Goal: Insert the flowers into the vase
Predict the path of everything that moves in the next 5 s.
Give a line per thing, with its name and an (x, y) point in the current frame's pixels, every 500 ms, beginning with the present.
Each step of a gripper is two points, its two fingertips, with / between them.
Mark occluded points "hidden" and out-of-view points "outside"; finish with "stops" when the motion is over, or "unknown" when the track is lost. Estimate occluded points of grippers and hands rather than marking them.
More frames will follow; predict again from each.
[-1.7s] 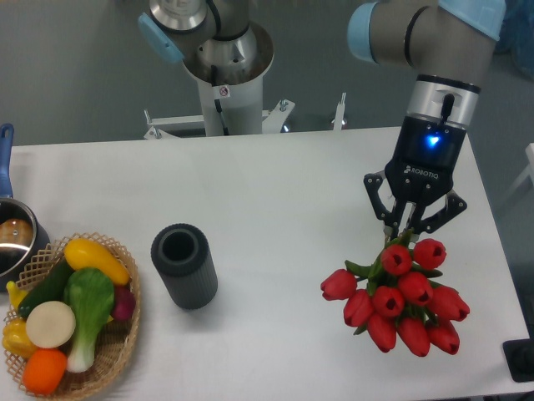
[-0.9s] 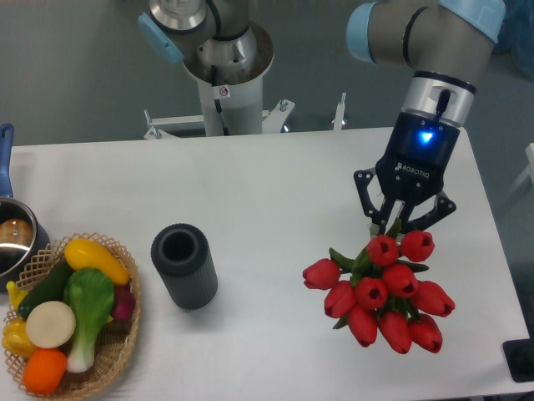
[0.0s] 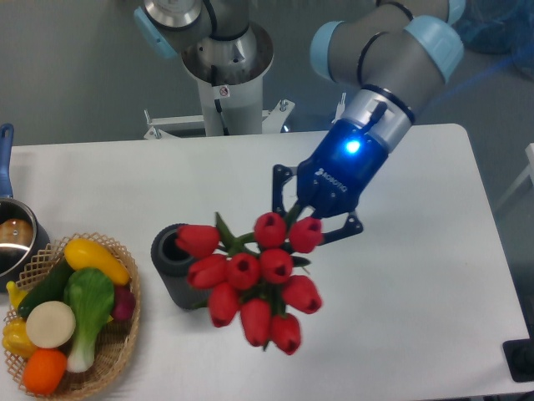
red tulip bouquet: (255, 275) (196, 271) (140, 266) (131, 239) (135, 211) (139, 194) (142, 188) (149, 201) (151, 210) (150, 215) (152, 221)
gripper: (278, 262)/(269, 256) (230, 262)/(221, 255) (174, 265)/(167, 256) (158, 253)/(152, 244) (159, 234)/(153, 226) (159, 218)/(153, 210) (159, 216)/(154, 208) (166, 228)/(161, 220) (167, 235)/(163, 227) (165, 236)/(160, 228) (167, 244)/(163, 236)

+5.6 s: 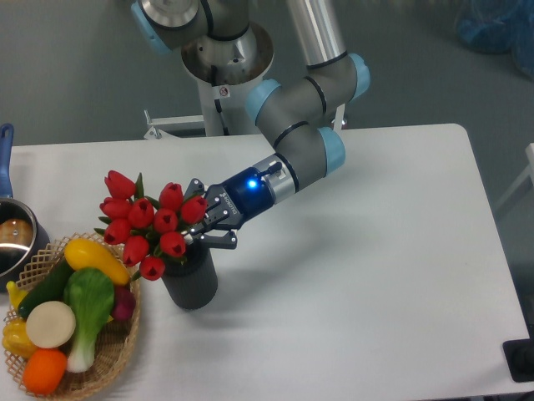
red tulip bouquet: (154, 228) (157, 230) (159, 232) (162, 233) (160, 234) (156, 238) stops
gripper: (168, 246)/(163, 238) (170, 246)/(165, 238) (172, 250)/(167, 241) (176, 250)/(170, 241) (178, 251)/(170, 238) (182, 254)/(169, 234) (189, 256)/(172, 230) (206, 251)/(176, 210) (272, 236)/(238, 206) (399, 208)/(354, 188) (448, 138)/(400, 126)

